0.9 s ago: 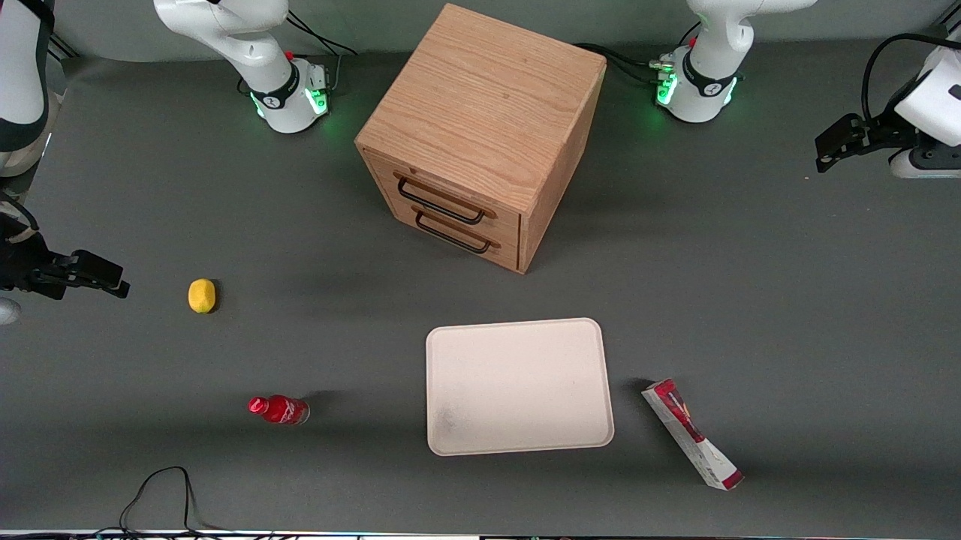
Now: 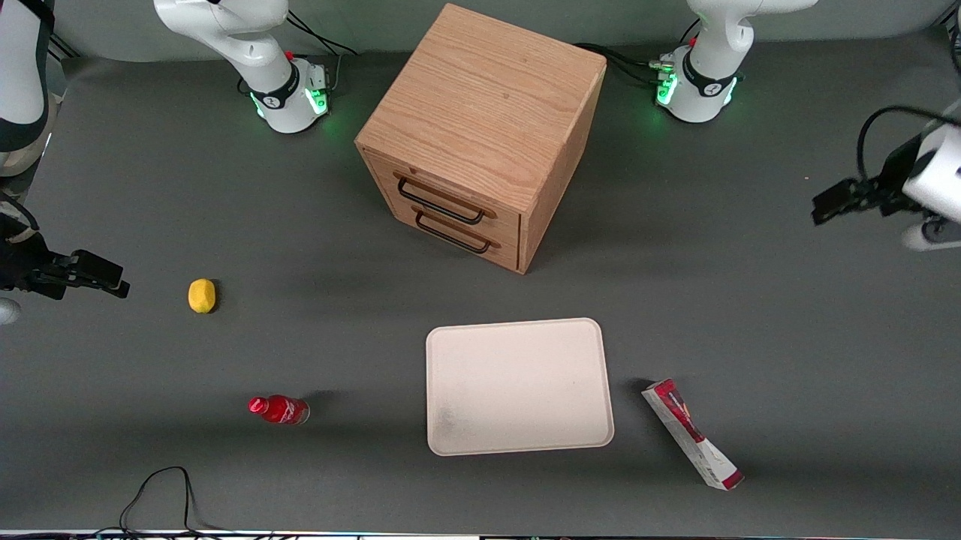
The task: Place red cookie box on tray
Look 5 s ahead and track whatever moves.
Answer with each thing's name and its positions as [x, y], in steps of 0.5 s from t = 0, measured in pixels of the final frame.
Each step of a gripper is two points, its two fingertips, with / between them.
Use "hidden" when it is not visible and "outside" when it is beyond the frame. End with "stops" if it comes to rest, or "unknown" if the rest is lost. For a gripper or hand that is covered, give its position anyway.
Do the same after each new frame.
red cookie box: [692, 435] [692, 435] [692, 435] [692, 435] [697, 421] [703, 404] [643, 378] [590, 374] stops
gripper: [812, 224]/[874, 216] [728, 357]/[779, 338] [687, 427]/[726, 405] [678, 443]/[710, 423] [686, 434]/[692, 430] [704, 415]/[708, 414] [633, 373]/[637, 373] [576, 375]/[580, 375] [580, 376]/[583, 376] [581, 381]/[585, 381] [573, 385]/[610, 385]

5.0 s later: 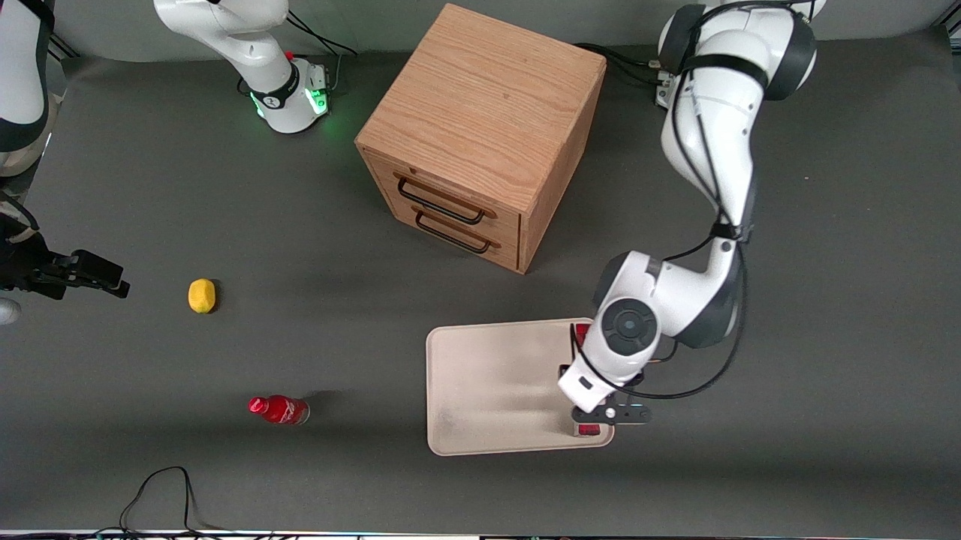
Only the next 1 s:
gripper: [576, 385]/[614, 384] [688, 346]/[746, 343] [793, 237]/[861, 236]

